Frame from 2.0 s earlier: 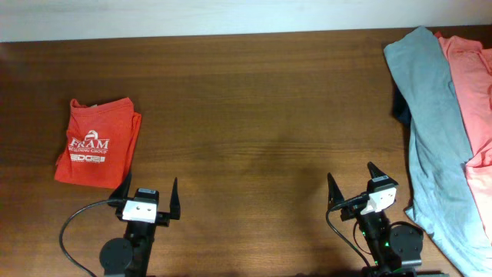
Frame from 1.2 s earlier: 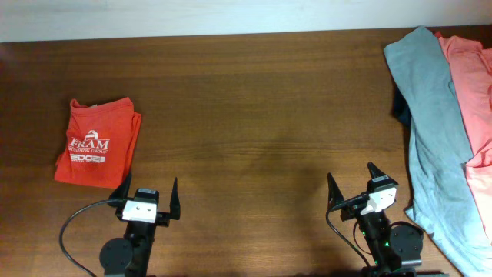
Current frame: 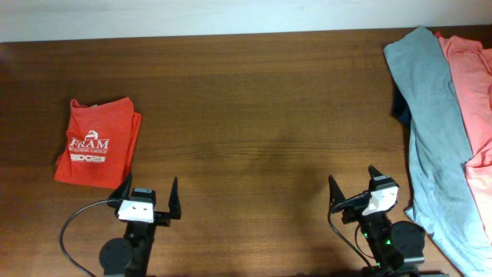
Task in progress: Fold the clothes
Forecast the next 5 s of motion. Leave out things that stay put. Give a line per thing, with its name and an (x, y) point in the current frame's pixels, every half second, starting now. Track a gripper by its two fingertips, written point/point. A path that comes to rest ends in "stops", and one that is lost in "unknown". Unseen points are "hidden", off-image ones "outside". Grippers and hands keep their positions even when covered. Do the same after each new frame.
pink printed t-shirt: (478, 123) (478, 123) (478, 123) (478, 123) (478, 123) (478, 123) (478, 123) (463, 121) (401, 116) (350, 112) (346, 114)
robot's left gripper: (133, 174)/(174, 178) (123, 174)/(167, 176) (125, 163)/(167, 164) (125, 162)/(167, 162) (125, 163)/(168, 164) (125, 163)/(168, 164) (125, 163)/(168, 164) (125, 163)/(167, 163) (125, 162)/(167, 163) (125, 162)/(167, 163) (139, 141)/(179, 145)
robot's right gripper: (331, 177)/(369, 168) (343, 169)/(385, 162) (381, 124)/(425, 128) (490, 148)/outside (486, 156)/outside (483, 163)/outside (488, 169)/(488, 170) (414, 118)/(415, 119) (269, 124)/(270, 123) (211, 117)/(227, 107) (303, 94)/(338, 91)

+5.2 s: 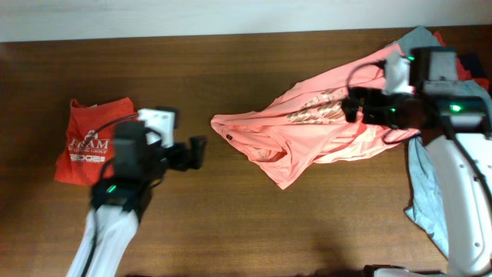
pink printed t-shirt: (344, 115) (344, 115) (344, 115) (329, 112) (293, 107) (274, 105) stops
robot's left gripper: (170, 134)/(205, 139) (212, 130)/(241, 135) (212, 129)/(236, 132) (218, 129)/(218, 129) (138, 96)/(161, 90) (168, 144)/(201, 140) (183, 154)/(209, 153) (187, 150)/(208, 149) (188, 150)/(208, 149) (188, 150)/(208, 148) (197, 147)/(204, 147)
robot's right gripper: (342, 105)/(380, 110) (361, 125)/(399, 134) stops

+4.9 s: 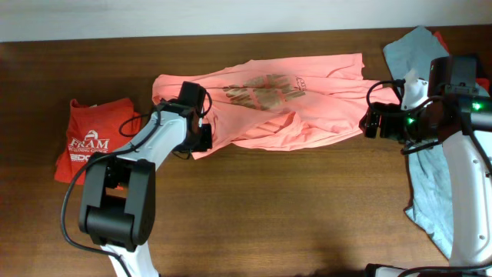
pink printed t-shirt: (274, 105) (268, 111) (262, 117) (258, 119) stops
robot's left gripper: (195, 147)/(203, 146) (199, 154)/(199, 154) (163, 167)/(163, 167) (156, 163)/(156, 163) (150, 154)/(150, 154) (147, 151)/(147, 151) stops
robot's right gripper: (360, 124)/(397, 133) (360, 124)/(397, 133) (360, 122)/(396, 130) (360, 120)/(393, 128) (365, 120)/(392, 130) (362, 122)/(377, 128) (364, 122)/(364, 123) (349, 63)/(363, 68) (353, 98)/(371, 101) (344, 111)/(360, 113) (338, 115)/(348, 116)

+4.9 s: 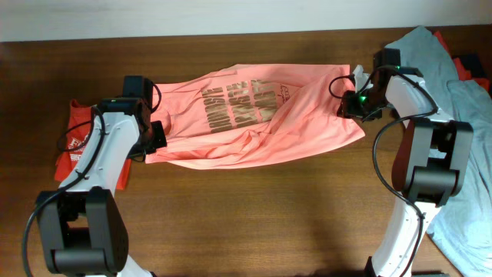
pink printed t-shirt: (256, 117) (256, 117) (256, 117) (256, 117) (256, 117) (256, 117) (256, 117) (256, 117) (264, 116) (273, 114) (279, 136)
robot's left gripper: (147, 151)/(147, 151) (147, 151)/(147, 151) (147, 151)/(147, 151) (147, 151)/(147, 151) (147, 151)/(147, 151) (147, 151)/(147, 151) (147, 151)/(147, 151) (147, 151)/(147, 151) (135, 133)/(135, 133) (112, 134)/(112, 134) (108, 121)/(108, 121)
robot's right gripper: (338, 114)/(348, 116) (338, 118)/(349, 120) (339, 113)/(350, 115) (341, 106)/(352, 107) (340, 107)/(351, 108) (340, 108)/(351, 110) (340, 112)/(350, 114) (344, 114)/(344, 114) (366, 91)/(366, 91) (437, 86)/(438, 86) (473, 101)/(473, 101)

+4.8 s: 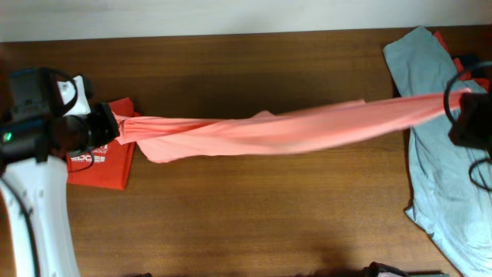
pink printed t-shirt: (280, 131) (279, 145) (280, 109) (276, 109) (269, 123) (264, 137) (262, 138) (260, 137) (258, 137) stops
robot's left gripper: (116, 128)/(116, 128) (108, 115)/(108, 115) (128, 53)/(128, 53) (123, 73)/(123, 73) (132, 135)/(132, 135) (134, 154)/(134, 154) (136, 145)/(136, 145) (140, 149)/(140, 149) (140, 169)/(140, 169) (136, 170)/(140, 169) (132, 155)/(138, 154)
robot's right gripper: (465, 98)/(465, 98) (454, 85)/(454, 85) (422, 40)/(422, 41) (433, 66)/(433, 66) (404, 145)/(405, 145) (392, 166)/(392, 166) (385, 148)/(385, 148) (374, 135)/(375, 135) (368, 141)/(368, 141) (360, 135)/(375, 136) (363, 130)/(378, 132)

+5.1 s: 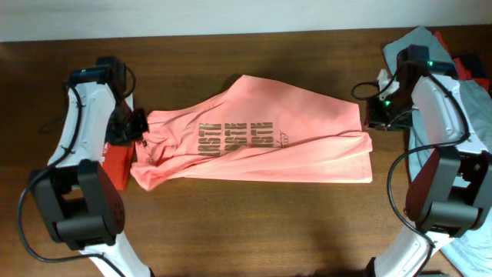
robot's left gripper: (136, 145)/(142, 143) (164, 124)/(170, 123) (144, 176)/(151, 175) (153, 201)/(159, 201) (155, 203)/(162, 202) (156, 204)/(156, 204) (150, 202)/(153, 201) (153, 198)/(156, 197) (149, 195)/(149, 195) (140, 164)/(140, 164) (135, 141)/(139, 140)
robot's right gripper: (364, 127)/(375, 128) (356, 130)/(369, 131) stops

